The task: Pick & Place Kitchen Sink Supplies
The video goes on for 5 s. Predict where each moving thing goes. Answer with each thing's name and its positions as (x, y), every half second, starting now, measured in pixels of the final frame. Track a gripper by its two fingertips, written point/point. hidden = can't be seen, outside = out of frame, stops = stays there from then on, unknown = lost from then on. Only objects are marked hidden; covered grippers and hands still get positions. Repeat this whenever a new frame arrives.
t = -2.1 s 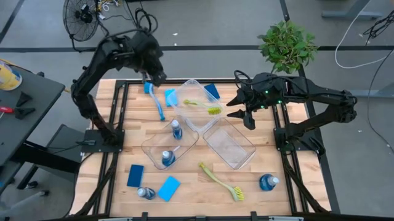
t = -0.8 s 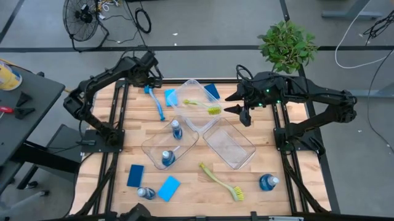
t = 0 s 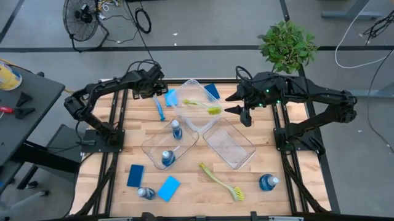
blue dish brush: (155, 101) (155, 101) (155, 101) (155, 101) (155, 101) (154, 101) (150, 97) (149, 84) (163, 71) (175, 77) (187, 83)
robot's left gripper: (152, 95)/(159, 94) (152, 98)/(158, 96) (152, 97)/(158, 95) (151, 98)/(158, 96) (153, 99)/(158, 98) (154, 100)/(156, 99) (150, 96)/(151, 96) (147, 84)/(149, 83) (166, 68)/(167, 69) (183, 71)/(184, 72) (195, 83)/(196, 85)

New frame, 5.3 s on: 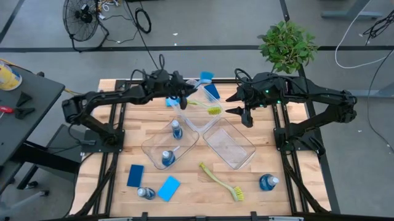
blue dish brush: (195, 86) (196, 94) (198, 102) (199, 105) stops
robot's left gripper: (197, 87)/(198, 89) (200, 94)/(200, 97) (199, 96)/(199, 100) (198, 90)/(200, 97) (189, 79)/(193, 88) (190, 89)/(192, 99) (194, 108)/(194, 119) (194, 120)/(193, 130) (184, 147)/(180, 158) (161, 181)/(156, 191) (144, 189)/(138, 201)
robot's right gripper: (226, 111)/(226, 101) (226, 111)/(226, 101) (226, 111)/(226, 101) (226, 111)/(226, 101) (226, 111)/(226, 101) (227, 112)/(227, 102) (230, 118)/(230, 109) stops

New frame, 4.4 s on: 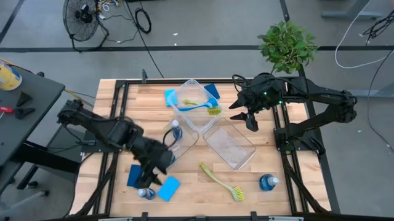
blue dish soap bottle: (147, 193) (147, 193) (147, 193) hidden hidden hidden hidden hidden hidden hidden (151, 147)
robot's left gripper: (166, 175)/(161, 186) (144, 192)/(138, 203) (144, 188)/(139, 200) (145, 191)/(141, 202) (143, 187)/(140, 199) (143, 187)/(140, 198) (143, 187)/(141, 198) (142, 189)/(140, 198) (140, 186)/(139, 193) (136, 166)/(134, 174) (139, 146)/(140, 153)

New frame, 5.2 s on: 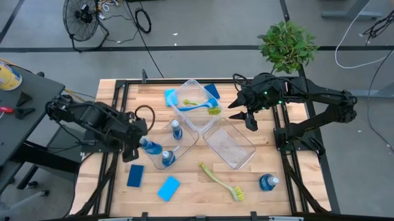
blue dish soap bottle: (151, 147) (151, 138) (151, 135) (151, 136) (154, 139) (156, 142) stops
robot's left gripper: (141, 139)/(141, 146) (143, 127)/(145, 133) (142, 129)/(146, 133) (144, 131)/(149, 134) (149, 132)/(154, 137) (152, 134)/(157, 138) (152, 140)/(157, 144) (151, 141)/(157, 146) (149, 141)/(158, 148) (145, 134)/(154, 143) (151, 116)/(159, 126)

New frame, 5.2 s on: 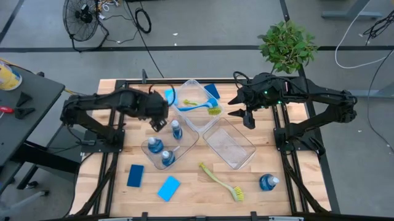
robot's left gripper: (150, 107)/(158, 117) (150, 89)/(158, 98) (152, 72)/(160, 78) (155, 75)/(161, 81) (157, 82)/(163, 87) (159, 84)/(163, 91) (161, 85)/(165, 92) (161, 89)/(166, 95) (165, 88)/(169, 94) stops
robot's right gripper: (228, 114)/(228, 104) (229, 114)/(229, 105) (228, 114)/(229, 105) (228, 112)/(229, 103) (226, 108)/(229, 100) stops

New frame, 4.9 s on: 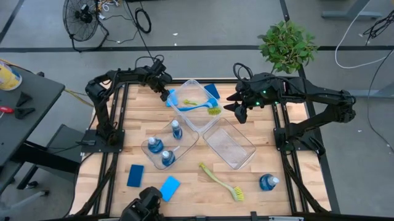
light blue sponge: (171, 98) (170, 97) (167, 93) (164, 79) (183, 62) (204, 62) (209, 62) (209, 63) (210, 67) (210, 70) (210, 70)
robot's left gripper: (165, 91)/(169, 97) (166, 92)/(168, 94) (165, 88)/(166, 88) (162, 73)/(162, 74) (180, 47)/(180, 47) (203, 53)/(203, 53) (208, 48)/(208, 48) (208, 51)/(208, 51) (209, 56)/(209, 56) (209, 58)/(210, 58) (204, 51)/(206, 59)
robot's right gripper: (224, 107)/(227, 99) (224, 107)/(227, 99) (224, 107)/(227, 99) (224, 107)/(227, 99) (223, 97)/(227, 90) (221, 81)/(227, 75) (220, 69)/(227, 67) (209, 69)/(216, 67) (207, 71)/(213, 69) (209, 74)/(211, 73) (209, 77)/(209, 77)

